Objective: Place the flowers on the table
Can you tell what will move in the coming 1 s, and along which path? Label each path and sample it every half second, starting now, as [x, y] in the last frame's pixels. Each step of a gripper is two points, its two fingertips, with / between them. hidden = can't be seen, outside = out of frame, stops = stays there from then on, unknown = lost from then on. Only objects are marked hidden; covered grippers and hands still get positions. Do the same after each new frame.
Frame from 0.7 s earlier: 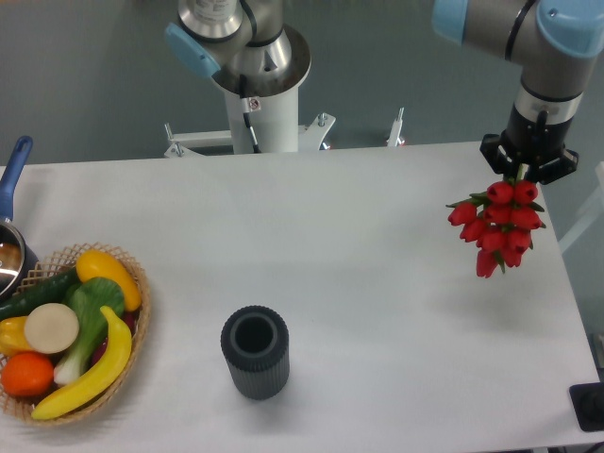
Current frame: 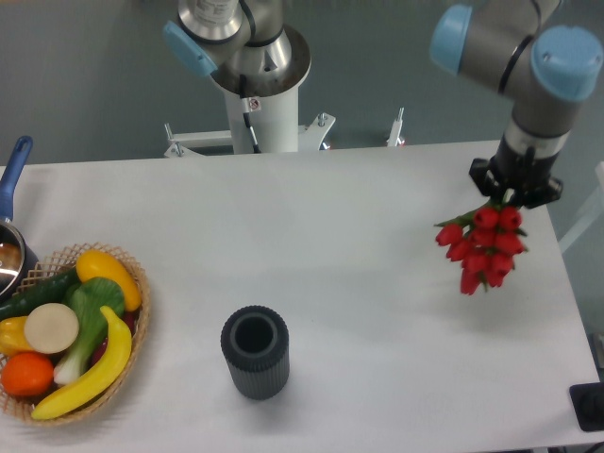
red tulip bouquet: [484, 243] [428, 272] [410, 286]
black robot gripper: [500, 201]/[514, 205] [447, 237]/[461, 242] [434, 249]/[457, 260]

